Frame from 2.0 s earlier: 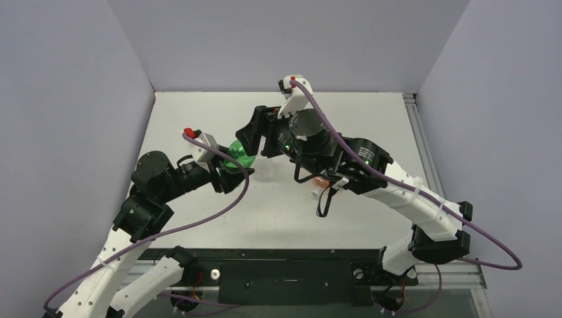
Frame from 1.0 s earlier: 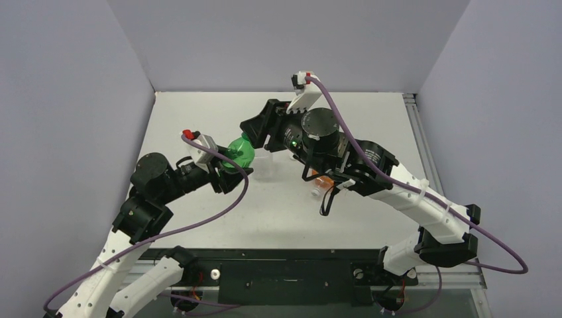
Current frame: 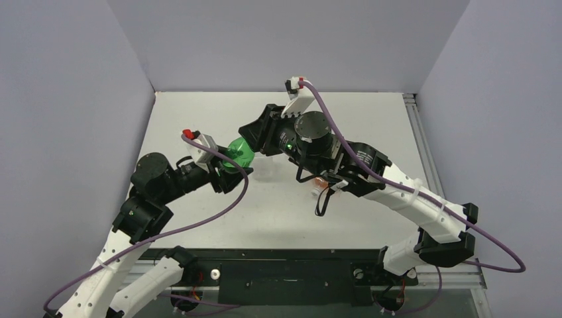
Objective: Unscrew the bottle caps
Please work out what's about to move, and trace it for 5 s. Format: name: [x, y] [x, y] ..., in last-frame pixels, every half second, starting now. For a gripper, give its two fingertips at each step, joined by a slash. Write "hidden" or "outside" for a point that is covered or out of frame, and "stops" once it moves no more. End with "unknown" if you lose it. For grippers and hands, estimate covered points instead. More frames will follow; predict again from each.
green plastic bottle: [239, 156] [243, 167] [248, 178] [245, 171] [239, 159] [241, 158] [240, 158] [240, 158] [240, 156] [241, 159] [246, 168]
robot's left gripper: [244, 154]/[252, 166] [245, 155]/[254, 167] [257, 173]/[260, 187] [261, 184]/[260, 198] [246, 160]/[253, 174] [245, 156]/[254, 168] [244, 155]/[253, 167] [244, 153]/[253, 165] [245, 154]/[253, 166] [243, 154]/[252, 166] [253, 165]/[259, 178]
robot's right gripper: [242, 129]/[251, 128] [240, 131]/[249, 128] [248, 150]/[253, 143] [253, 159]/[257, 150] [266, 133]/[293, 123] [237, 124]/[264, 119] [236, 123]/[261, 122] [239, 131]/[256, 130] [242, 127]/[258, 126] [242, 126]/[252, 126] [247, 138]/[255, 135]

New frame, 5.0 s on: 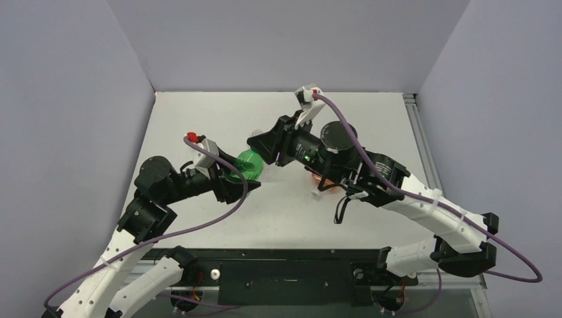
green plastic bottle: [247, 169] [254, 191] [249, 191] [238, 163] [228, 159] [229, 154] [232, 154] [243, 168] [252, 186] [254, 188] [237, 154]
green bottle cap: hidden hidden hidden hidden hidden hidden [241, 134] [252, 145] [264, 160] [268, 164] hidden
robot's left gripper: [256, 168]/[261, 181] [266, 190]/[263, 204] [264, 195]/[260, 209] [245, 158]/[253, 170] [234, 153]/[245, 165] [234, 150]/[245, 161] [236, 150]/[247, 162] [254, 168]/[259, 182] [264, 190]/[262, 204] [264, 192]/[262, 207] [242, 150]/[252, 161]
robot's right gripper: [249, 140]/[257, 136] [259, 161]/[264, 154] [257, 165]/[263, 152] [237, 129]/[265, 123] [233, 125]/[251, 124] [235, 125]/[247, 125] [237, 126]/[245, 125] [253, 141]/[259, 137] [265, 159]/[268, 153] [262, 145]/[280, 127] [228, 129]/[261, 124]

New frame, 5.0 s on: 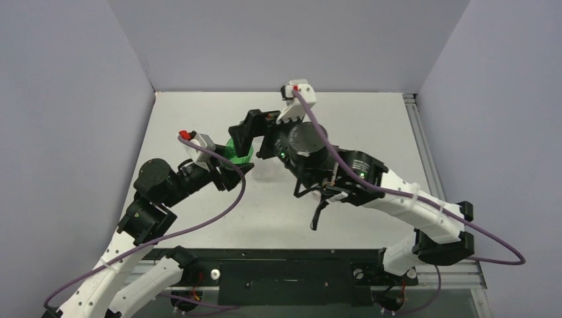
green plastic bottle: [237, 154] [230, 155] [231, 155] [230, 154] [230, 153] [240, 161] [253, 184] [249, 183] [239, 173] [229, 156] [224, 146]
green bottle cap: hidden hidden hidden hidden hidden hidden [264, 157] [261, 157] [254, 151] hidden hidden
robot's left gripper: [243, 150]/[253, 162] [238, 149]/[248, 161] [239, 150]/[249, 162] [237, 148]/[248, 160] [237, 147]/[248, 159] [248, 157]/[256, 170] [264, 183]/[264, 197] [262, 201]/[256, 215] [246, 162]/[251, 179] [230, 140]/[242, 152] [224, 137]/[237, 149]
robot's right gripper: [231, 128]/[263, 123] [233, 122]/[255, 121] [231, 122]/[254, 121] [230, 123]/[247, 123] [233, 123]/[244, 123] [244, 133]/[254, 131] [260, 156]/[264, 149] [263, 174]/[264, 163] [268, 149]/[284, 124] [211, 124]/[248, 115] [229, 116]/[259, 115]

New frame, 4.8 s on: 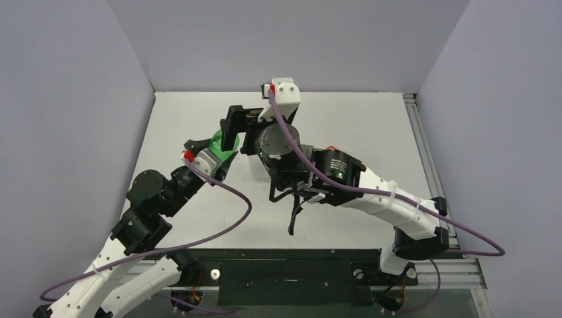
green plastic bottle: [224, 147] [225, 144] [227, 141] [227, 152] [231, 159] [233, 160] [235, 160] [239, 167] [245, 180] stops
green bottle cap: hidden [234, 126] [234, 124] hidden hidden hidden hidden [289, 184] hidden [289, 184] hidden
robot's left gripper: [224, 137]/[237, 149] [225, 138]/[238, 150] [225, 137]/[238, 149] [231, 146]/[243, 158] [237, 154]/[248, 167] [239, 156]/[249, 169] [243, 158]/[252, 170] [246, 162]/[254, 176] [258, 180]/[262, 195] stops
robot's right gripper: [223, 120]/[259, 117] [233, 114]/[249, 115] [235, 112]/[246, 113] [286, 118]/[296, 118] [283, 167]/[291, 166] [284, 173]/[291, 173] [280, 176]/[297, 176] [283, 156]/[305, 153] [272, 171]/[286, 149] [249, 175]/[261, 158] [249, 169]/[254, 161]

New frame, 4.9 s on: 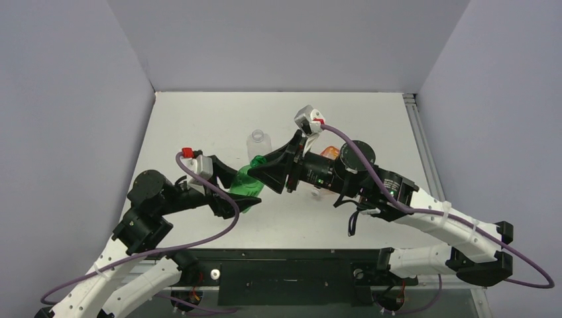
green plastic bottle: [247, 183] [250, 186] [253, 190] [249, 190] [244, 194] stops
robot's left gripper: [259, 181]/[262, 197] [237, 168]/[252, 198] [212, 151]/[238, 164] [208, 146]/[235, 158] [205, 146]/[232, 159] [204, 146]/[231, 158] [204, 145]/[231, 158] [206, 145]/[233, 159] [215, 149]/[239, 167] [218, 152]/[241, 171] [217, 152]/[240, 172]
robot's right gripper: [249, 170]/[254, 162] [256, 165]/[264, 158] [245, 177]/[253, 171] [241, 174]/[249, 170] [239, 180]/[248, 176] [233, 188]/[250, 180] [237, 181]/[259, 171] [287, 161]/[312, 160] [334, 171]/[358, 176] [312, 188]/[333, 188] [307, 187]/[321, 190]

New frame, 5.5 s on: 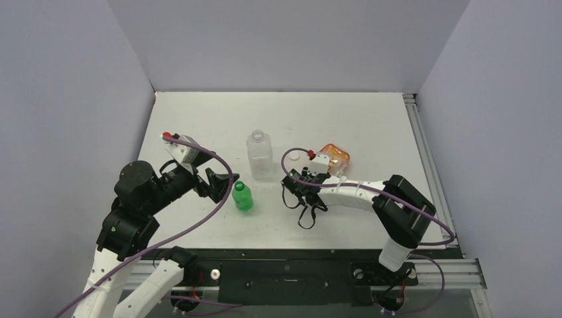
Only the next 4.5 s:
orange-labelled bottle: [329, 167] [324, 155] [319, 144] [276, 170] [254, 175] [241, 164] [233, 164] [228, 166] [223, 167] [221, 168]
robot's left gripper: [216, 153]/[239, 173] [218, 159]/[239, 186] [222, 162]/[236, 197] [227, 152]/[241, 186] [227, 164]/[239, 202] [220, 167]/[237, 202] [216, 151]/[238, 181] [220, 153]/[239, 181] [226, 163]/[233, 174] [224, 162]/[232, 171]
robot's right gripper: [310, 188]/[319, 189] [321, 175]/[330, 177] [334, 156]/[344, 156] [295, 175]/[304, 168] [261, 172]/[270, 165] [253, 147]/[264, 143] [240, 146]/[251, 143] [231, 152]/[241, 149] [231, 151]/[241, 148] [235, 127]/[257, 124]

